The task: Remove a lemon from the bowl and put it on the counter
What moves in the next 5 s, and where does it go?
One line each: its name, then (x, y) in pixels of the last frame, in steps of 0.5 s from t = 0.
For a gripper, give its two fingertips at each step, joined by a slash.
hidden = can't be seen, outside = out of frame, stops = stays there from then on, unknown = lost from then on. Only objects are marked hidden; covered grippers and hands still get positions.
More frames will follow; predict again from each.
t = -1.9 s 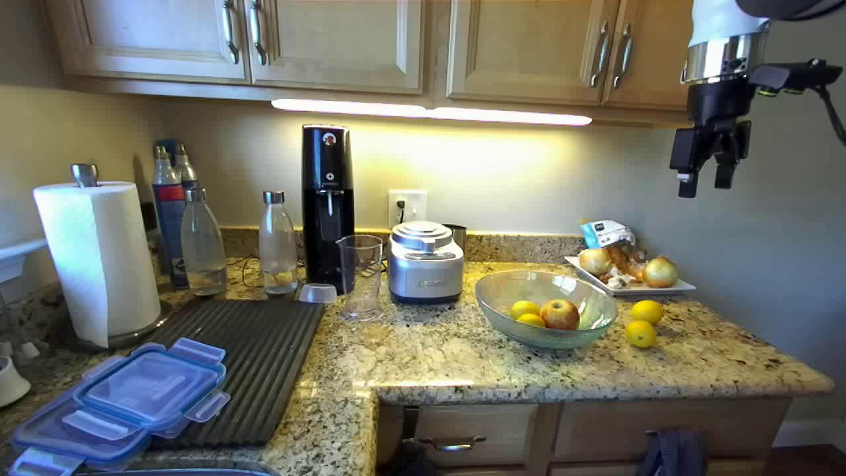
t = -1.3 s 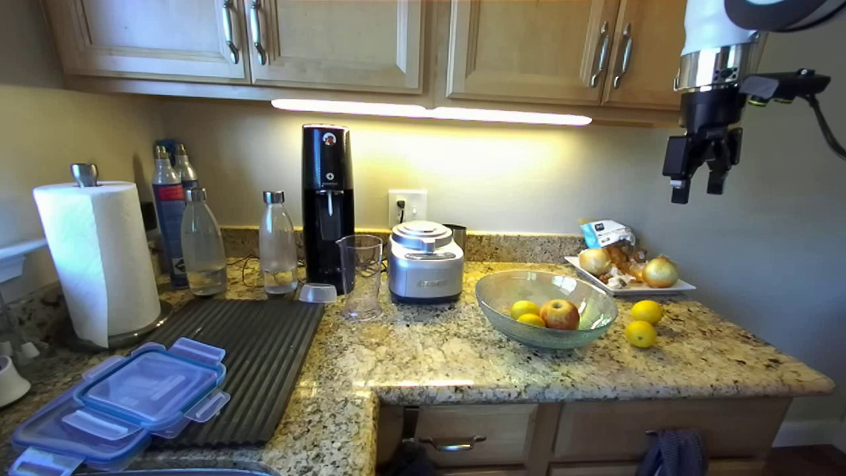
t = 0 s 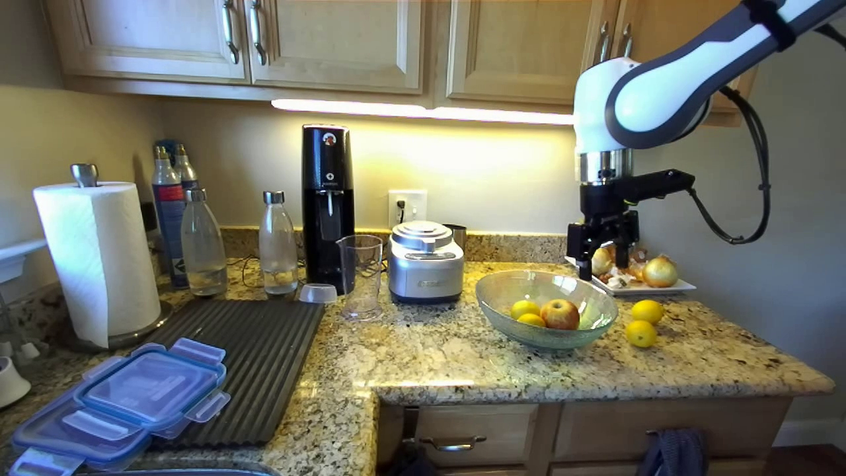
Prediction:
gripper: (619, 267)/(587, 279) (599, 278)/(562, 283) (565, 290)/(525, 284) (558, 312)/(515, 302) (550, 323)/(509, 310) (557, 329)/(517, 316) (554, 334)/(517, 322) (554, 337)/(515, 325) (556, 341)/(517, 329) (543, 339)/(520, 332) (539, 332)/(519, 326)

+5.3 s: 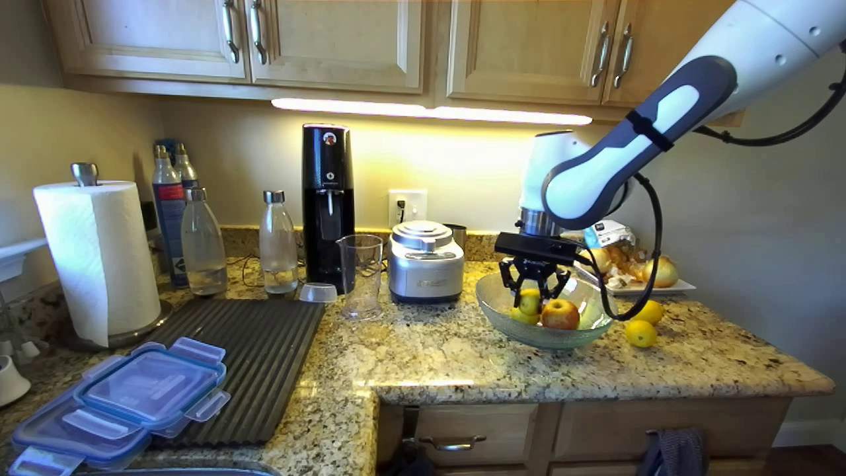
yellow lemon: (530, 301) (548, 270) (586, 257) (623, 270) (655, 294) (668, 312) (674, 326) (674, 329) (672, 331) stops
gripper: (538, 312)/(518, 307) (555, 280)/(535, 275) (594, 262)/(574, 256) (636, 275)/(616, 268) (664, 304)/(645, 294) (685, 326)/(664, 314) (682, 339)/(662, 327) (682, 341)/(662, 328) (678, 342)/(659, 330) (680, 342)/(658, 327) (688, 341)/(649, 318)

